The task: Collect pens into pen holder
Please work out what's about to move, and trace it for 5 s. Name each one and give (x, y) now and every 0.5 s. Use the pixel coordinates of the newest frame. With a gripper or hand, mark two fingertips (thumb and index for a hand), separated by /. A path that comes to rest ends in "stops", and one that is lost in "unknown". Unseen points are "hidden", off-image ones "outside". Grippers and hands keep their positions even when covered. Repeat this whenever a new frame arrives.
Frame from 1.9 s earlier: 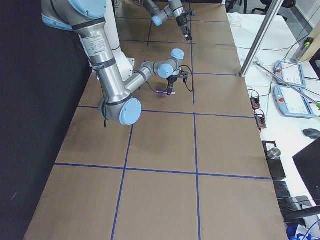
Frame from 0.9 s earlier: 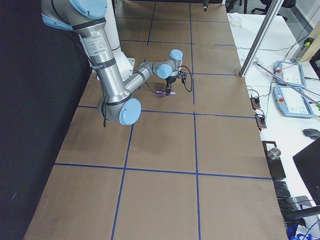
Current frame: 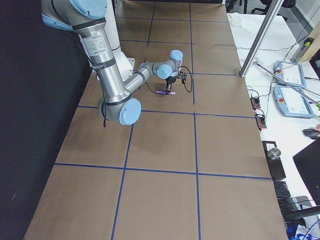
purple pen: (166, 92) (166, 92) (166, 91) (170, 83) (175, 75) (179, 67) (181, 62) (182, 58) (183, 54) (182, 56) (180, 60)
human hand: (318, 136)/(314, 128) (315, 136)/(311, 129) (313, 137)/(307, 130) (314, 136)/(309, 130) (315, 134)/(311, 129) outside outside outside outside outside outside
robot's left gripper: outside/(209, 1) outside outside outside outside/(195, 3) (188, 2)/(187, 5) (183, 1)/(182, 5) stops
robot's right gripper: (167, 91)/(167, 94) (167, 92)/(167, 94) (167, 91)/(167, 92) (170, 83)/(170, 84) (176, 74)/(176, 76) (179, 66)/(179, 68) (185, 60)/(185, 61) (191, 52)/(191, 54) (186, 51)/(187, 53) (181, 52)/(182, 54) (181, 53)/(182, 55)

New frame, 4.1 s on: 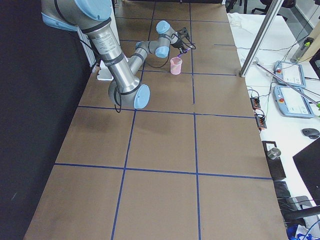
purple pen: (183, 53) (181, 57) (179, 61) (178, 63) (178, 63) hidden hidden hidden hidden (178, 64) (178, 64)
robot's right gripper: (185, 51)/(186, 53) (181, 52)/(182, 54) (181, 53)/(182, 55) (181, 49)/(185, 58) (187, 49)/(191, 58) (189, 68)/(194, 77) (188, 101)/(194, 113) (189, 139)/(196, 155) (178, 160)/(184, 178) (174, 164)/(178, 182) (174, 164)/(179, 182)

